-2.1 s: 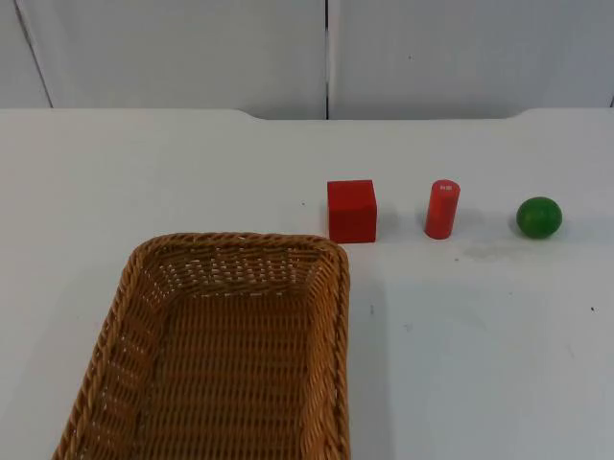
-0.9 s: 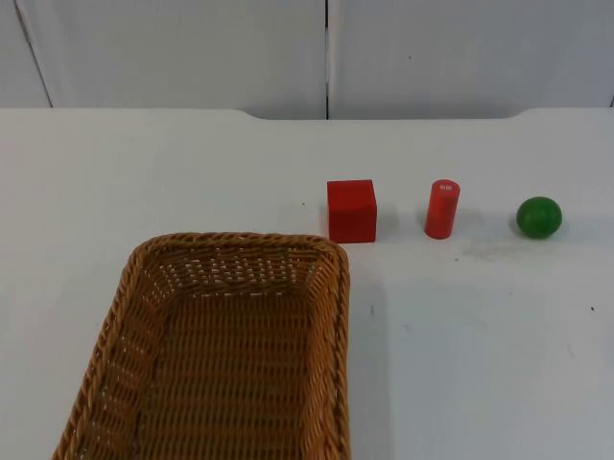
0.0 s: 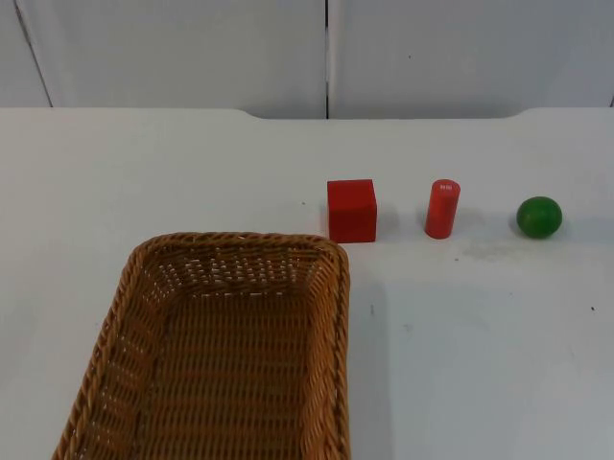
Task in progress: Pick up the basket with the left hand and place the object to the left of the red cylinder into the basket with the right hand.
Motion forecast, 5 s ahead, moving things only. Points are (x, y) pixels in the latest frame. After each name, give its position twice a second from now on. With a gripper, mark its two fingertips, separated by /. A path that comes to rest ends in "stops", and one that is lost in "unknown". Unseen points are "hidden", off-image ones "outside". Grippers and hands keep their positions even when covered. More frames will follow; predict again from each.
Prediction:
brown wicker basket: (215, 381) (215, 381) (215, 381) (215, 381) (215, 381) (215, 381) (203, 381) (191, 381) (193, 369) (172, 337) (144, 323)
left gripper: outside (37, 237)/(0, 251) (102, 277)/(0, 291) (136, 324)/(27, 341) (158, 368)/(49, 379) (154, 368)/(43, 378) (139, 376)/(66, 379) (124, 384)/(89, 380) (126, 363)/(98, 359) (105, 318)/(75, 317) (80, 288)/(49, 289)

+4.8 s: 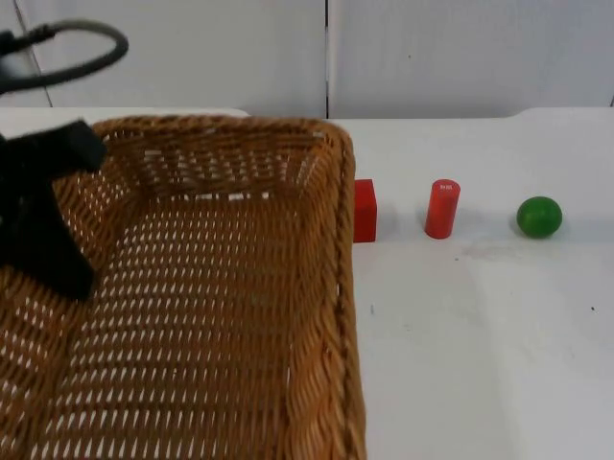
brown wicker basket: (153, 323) (130, 324) (134, 322) (135, 321) (137, 313) (149, 307) (159, 302) (163, 299) (166, 295) (169, 292) (169, 289)
left gripper: (87, 290)/(56, 291) (70, 286)/(39, 286) (72, 286)/(42, 286) (73, 285)/(42, 285) (76, 279)/(45, 279) (84, 273)/(54, 275) (92, 268)/(62, 270) (95, 266)/(64, 268) (98, 262)/(67, 264) (100, 261)/(69, 263) (100, 258)/(69, 260)
right gripper: outside outside outside outside outside outside (445, 102)/(451, 69) (398, 167)/(409, 121) (372, 219)/(381, 153) (360, 245)/(365, 171) (351, 241)/(355, 170)

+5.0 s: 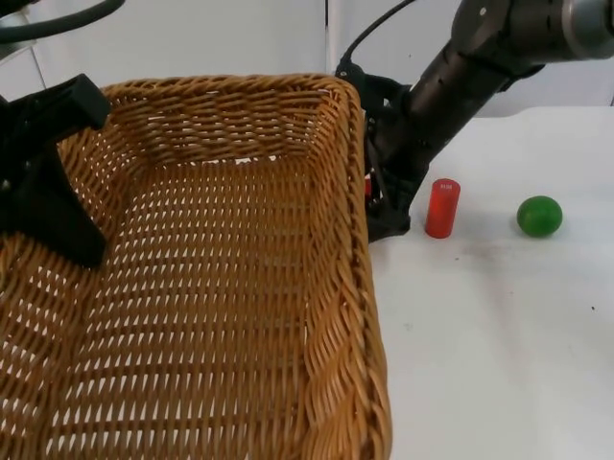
red cube: (352, 211) hidden hidden hidden (356, 28) hidden (403, 0) (370, 0) (302, 34) (267, 80) (263, 125)
right gripper: (351, 241)/(355, 170) (350, 254)/(352, 187) (351, 228)/(352, 195) (355, 150)/(357, 115) (359, 57)/(363, 17) outside outside (370, 12)/(372, 0) (309, 66)/(316, 20) (272, 115)/(283, 50) (265, 150)/(279, 80)

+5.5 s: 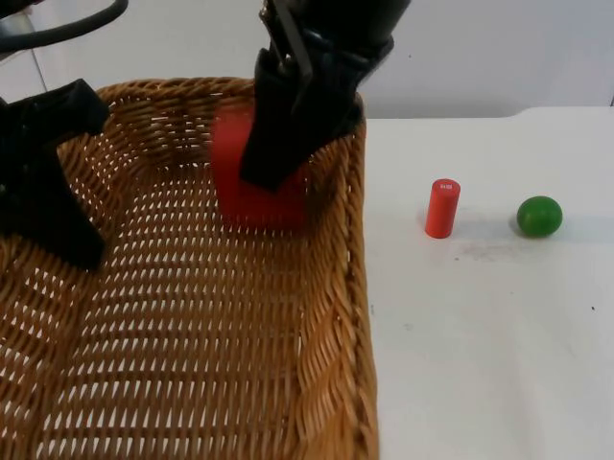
brown wicker basket: (161, 291) (158, 299) (156, 300) (154, 298) (150, 294) (146, 287) (157, 287) (170, 289) (174, 295) (177, 303) (178, 311)
red cube: (259, 170) (272, 208) (272, 210) (272, 210) (272, 209) (271, 206) (276, 215) (273, 224) (262, 235) (251, 248) (252, 256)
left gripper: (98, 261)/(67, 262) (97, 262)/(66, 263) (97, 261)/(66, 262) (97, 260)/(66, 261) (97, 257)/(66, 257) (97, 250)/(67, 249) (109, 255)/(80, 251) (124, 262)/(97, 258) (131, 272)/(106, 267) (136, 283)/(114, 279) (148, 288)/(109, 291)
right gripper: (257, 184)/(274, 110) (251, 174)/(282, 74) (267, 98)/(296, 11) outside outside outside outside outside outside outside outside

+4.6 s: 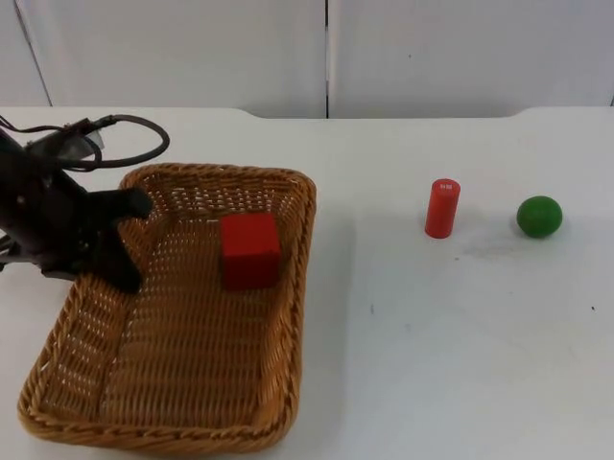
left gripper: (136, 287)/(114, 283) (157, 284)/(103, 293) (173, 248)/(70, 274) (140, 190)/(35, 213) (106, 132)/(0, 151) (49, 59)/(0, 77) outside outside outside outside outside

